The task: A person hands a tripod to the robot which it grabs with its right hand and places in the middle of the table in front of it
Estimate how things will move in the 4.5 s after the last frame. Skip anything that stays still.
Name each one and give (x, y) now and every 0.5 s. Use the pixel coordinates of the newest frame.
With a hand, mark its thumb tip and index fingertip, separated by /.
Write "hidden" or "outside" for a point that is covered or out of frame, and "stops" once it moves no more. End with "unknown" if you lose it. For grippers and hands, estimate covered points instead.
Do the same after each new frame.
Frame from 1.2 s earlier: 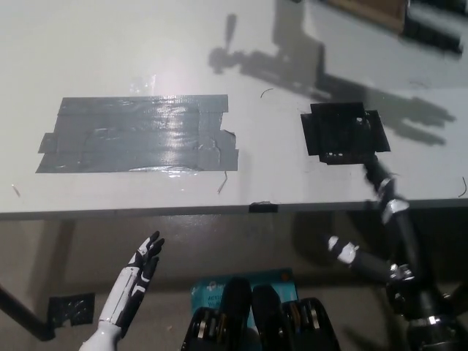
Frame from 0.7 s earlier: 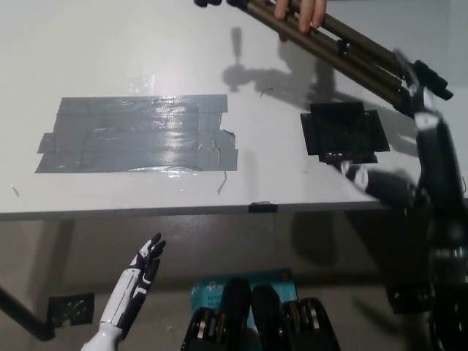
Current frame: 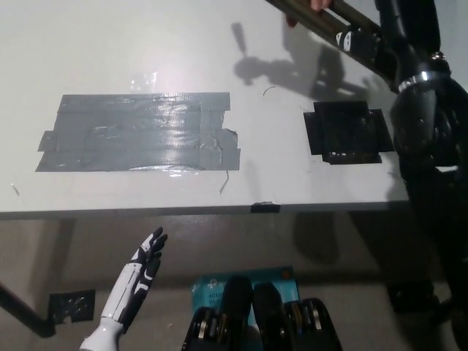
bronze and black folded tripod: (350, 33) (345, 26) (340, 22) (343, 28) (334, 14) (318, 68) (357, 110) (356, 116) (357, 121) (357, 121)
right robot hand: (329, 37)/(374, 0) (336, 44)/(360, 0) (344, 50)/(352, 2) (345, 48)/(348, 9) (321, 26)/(322, 2) (329, 92)/(323, 37) (365, 137)/(355, 80) (344, 139)/(332, 76) (334, 132)/(329, 56) (326, 201)/(329, 112)
human hand: (291, 25)/(292, 0) (294, 25)/(292, 0) (298, 30)/(293, 3) (303, 43)/(293, 15) outside outside outside outside outside outside

